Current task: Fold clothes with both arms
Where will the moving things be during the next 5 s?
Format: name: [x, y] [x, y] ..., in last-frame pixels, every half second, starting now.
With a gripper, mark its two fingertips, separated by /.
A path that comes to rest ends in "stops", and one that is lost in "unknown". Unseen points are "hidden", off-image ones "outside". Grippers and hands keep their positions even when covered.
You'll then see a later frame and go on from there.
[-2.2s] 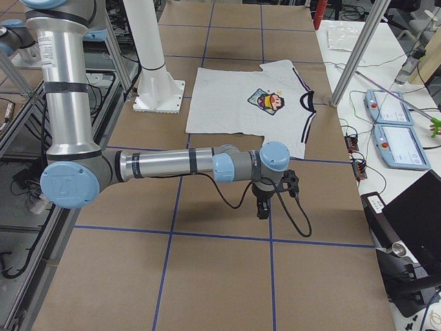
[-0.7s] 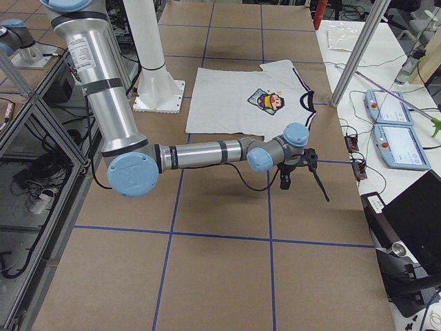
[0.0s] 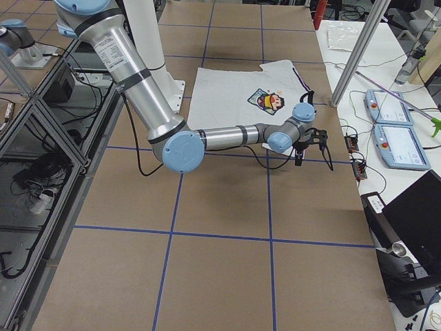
robot's right gripper: [299, 151]/[298, 165] [302, 152]/[300, 166] [306, 150]/[304, 160] [306, 153]/[305, 157] [305, 153]/[305, 153] [306, 155]/[305, 159] [305, 155]/[303, 161] [303, 157]/[303, 160] [304, 155]/[304, 155] [301, 137]/[301, 137] [297, 120]/[297, 120]

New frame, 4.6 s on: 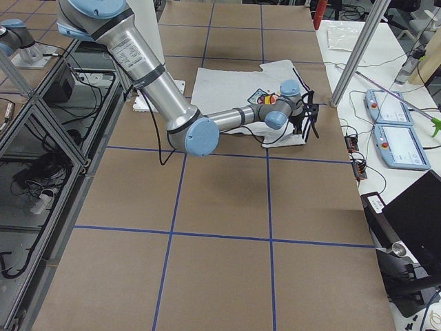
robot's left gripper: [260, 0]/[255, 5] outside/[255, 4] outside/[255, 4] outside/[256, 4] [261, 9]/[257, 13] [269, 25]/[267, 28] [275, 42]/[275, 46] [283, 52]/[285, 57] [287, 57]/[288, 61] [287, 59]/[288, 62] [287, 61]/[288, 62]
robot's right gripper: [300, 134]/[300, 134] [297, 118]/[297, 118] [298, 118]/[298, 118] [298, 118]/[298, 119] [298, 104]/[296, 114] [291, 96]/[287, 109] [281, 102]/[278, 117] [279, 111]/[275, 126] stops

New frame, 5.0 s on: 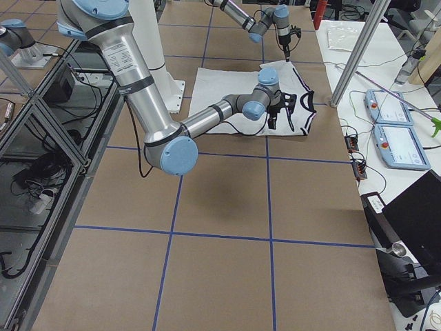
robot's left gripper: [287, 61]/[288, 62] [289, 62]/[289, 62] [294, 63]/[294, 63] [293, 75]/[293, 75] [291, 80]/[291, 80] [290, 80]/[291, 84] [287, 77]/[289, 80] [272, 71]/[273, 73] [261, 65]/[262, 67] stops
robot's right gripper: [278, 114]/[274, 129] [278, 113]/[274, 128] [278, 113]/[274, 128] [278, 113]/[274, 128] [278, 113]/[274, 128] [278, 113]/[274, 128] [276, 112]/[273, 127] [258, 111]/[251, 126] [229, 112]/[219, 124] [206, 116]/[193, 126] [192, 125]/[180, 133]

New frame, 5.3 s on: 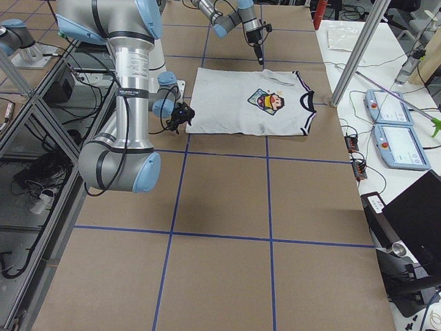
robot's left gripper: [261, 64]/[262, 65] [261, 64]/[262, 65] [260, 63]/[261, 65] [259, 62]/[260, 64] [258, 62]/[259, 63] [228, 64]/[230, 66] [204, 69]/[206, 73] [202, 69]/[204, 73] stops
robot's right gripper: [190, 126]/[179, 133] [189, 128]/[179, 135] [189, 129]/[180, 135] [189, 130]/[183, 133] [188, 129]/[188, 129] [191, 123]/[190, 123] stops

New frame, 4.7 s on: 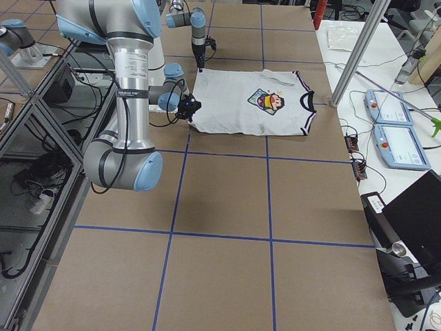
white cartoon-print T-shirt: [251, 103] [251, 103] [250, 102] [249, 101] [248, 100] [249, 100] [249, 101] [255, 101] [262, 101] [265, 101] [268, 101]
robot's left gripper: [199, 68]/[201, 73] [199, 69]/[201, 72] [200, 70]/[200, 70] [196, 65]/[196, 65] [192, 61]/[193, 61] [192, 58]/[192, 58] [204, 55]/[205, 55] [238, 56]/[238, 56] [256, 56]/[256, 56] [270, 59]/[270, 59] [277, 59]/[277, 59]
robot's right gripper: [191, 121]/[191, 121] [191, 121]/[191, 121] [192, 121]/[192, 121] [190, 118]/[190, 118] [181, 115]/[180, 115] [176, 112]/[176, 113] [191, 111]/[191, 111] [224, 107]/[224, 107] [255, 116]/[255, 116] [278, 119]/[278, 119] [289, 123]/[289, 123]

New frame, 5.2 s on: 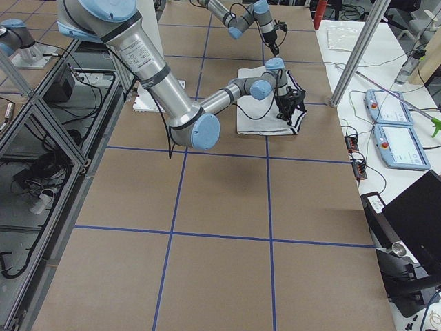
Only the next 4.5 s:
white cartoon-print T-shirt: [269, 101] [269, 101] [270, 101] [270, 101] [270, 101] [270, 101] [270, 101] [271, 101] [262, 105] [246, 113]
robot's right gripper: [290, 125]/[290, 125] [291, 128]/[291, 128] [296, 125]/[293, 128] [280, 119]/[275, 126] [251, 120]/[243, 128] [243, 123]/[234, 131] [242, 125]/[236, 131] [240, 127]/[239, 128] [237, 124]/[237, 124] [205, 125]/[205, 125]

